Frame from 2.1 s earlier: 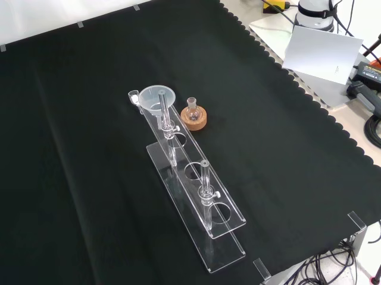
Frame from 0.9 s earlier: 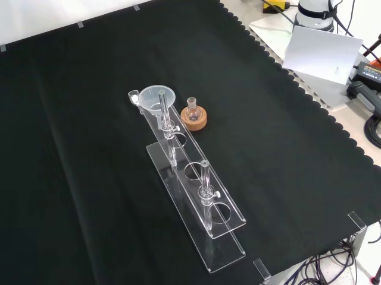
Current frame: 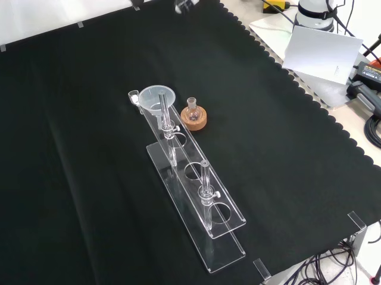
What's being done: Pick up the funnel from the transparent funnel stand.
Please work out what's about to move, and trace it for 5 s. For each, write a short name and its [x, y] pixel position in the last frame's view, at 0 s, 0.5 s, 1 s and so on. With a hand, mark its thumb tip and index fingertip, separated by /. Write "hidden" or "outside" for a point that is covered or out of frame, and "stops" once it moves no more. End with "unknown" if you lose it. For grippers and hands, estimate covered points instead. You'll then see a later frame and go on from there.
white five-fingered robot hand: [178, 11]/[138, 6] [179, 45]/[133, 41] [184, 71]/[133, 68] [187, 81]/[130, 79] [189, 93]/[131, 92] [192, 106]/[135, 109] [190, 103]/[131, 109] [189, 101]/[128, 108] [188, 100]/[127, 109] [188, 100]/[127, 110] [185, 102]/[127, 113]

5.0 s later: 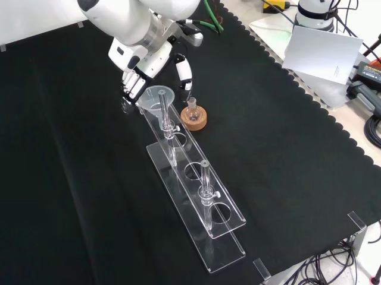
translucent plastic funnel: [157, 102] [157, 102] [159, 101] [158, 101] [156, 101] [156, 101] [156, 101] [156, 101] [157, 101] [157, 91] [157, 81]
white five-fingered robot hand: [185, 102]/[127, 113] [186, 107]/[132, 118] [182, 106]/[137, 113] [175, 100]/[138, 106] [182, 99]/[129, 105] [188, 102]/[125, 108] [185, 106]/[125, 114] [182, 108]/[128, 116] [180, 109]/[133, 115] [180, 102]/[136, 105] [180, 93]/[132, 88]

